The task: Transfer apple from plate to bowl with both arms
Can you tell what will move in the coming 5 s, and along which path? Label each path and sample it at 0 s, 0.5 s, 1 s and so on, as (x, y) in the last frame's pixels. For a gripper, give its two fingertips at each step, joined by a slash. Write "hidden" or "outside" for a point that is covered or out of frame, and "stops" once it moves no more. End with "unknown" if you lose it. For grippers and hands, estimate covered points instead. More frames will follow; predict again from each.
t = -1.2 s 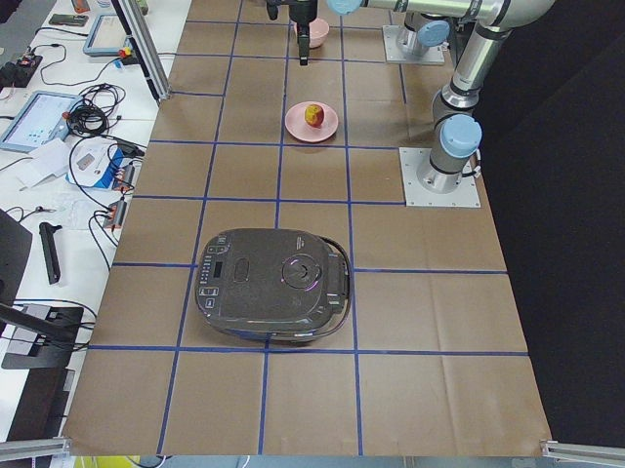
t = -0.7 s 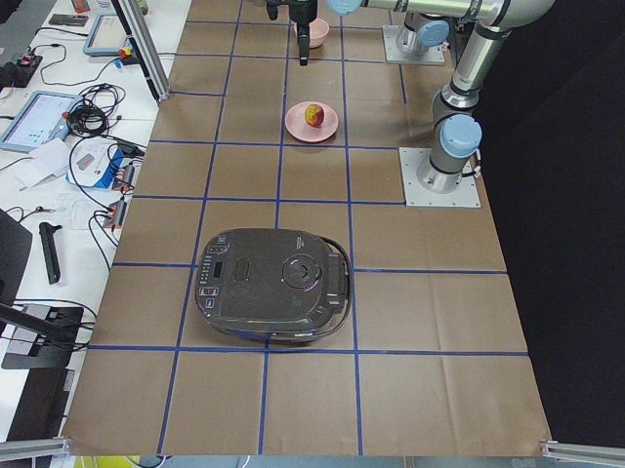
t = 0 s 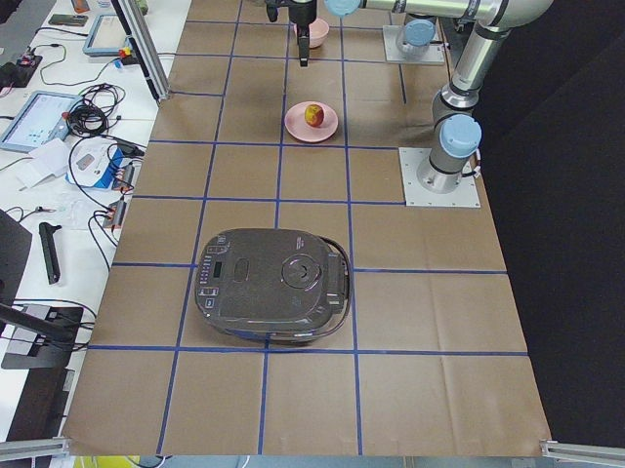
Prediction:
red-yellow apple: (314, 115) (314, 115) (314, 115) (314, 115) (314, 115) (313, 113) (313, 112) (315, 101) (315, 83) (308, 53) (310, 57)
pink bowl: (311, 33) (311, 33) hidden hidden (310, 33) (309, 47) (309, 62) (310, 67) stops
right gripper: (304, 66)/(304, 57) (314, 79)/(314, 69) (315, 103)/(315, 93) (316, 117)/(315, 106) (316, 123)/(315, 112) (315, 121)/(315, 110) (315, 119)/(314, 109) (318, 107)/(318, 98) (319, 89)/(319, 80) (312, 59)/(312, 50) (312, 64)/(312, 54)
left gripper: outside outside outside outside (310, 21)/(310, 18) (308, 36)/(308, 33) (307, 51)/(307, 47) (301, 44)/(301, 38) (296, 36)/(296, 29) outside outside

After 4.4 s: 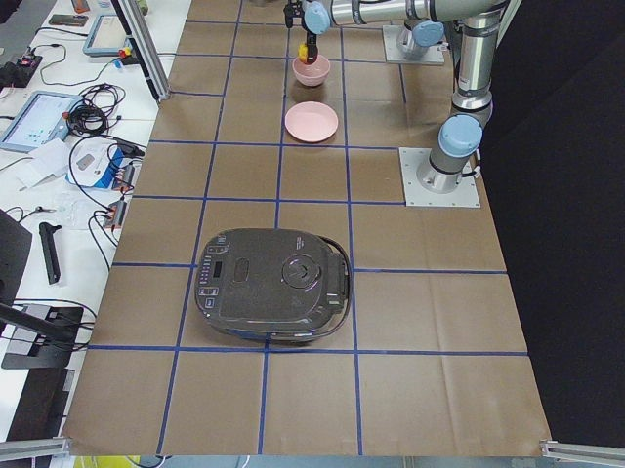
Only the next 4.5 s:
red-yellow apple: (308, 53) (309, 56) (311, 60) (311, 65) (311, 70) stops
right gripper: (311, 58)/(311, 50) (312, 63)/(312, 54) (313, 65)/(313, 55) (314, 61)/(314, 51) (315, 57)/(315, 48) (313, 59)/(313, 49) (310, 64)/(310, 55) (306, 70)/(306, 60) stops

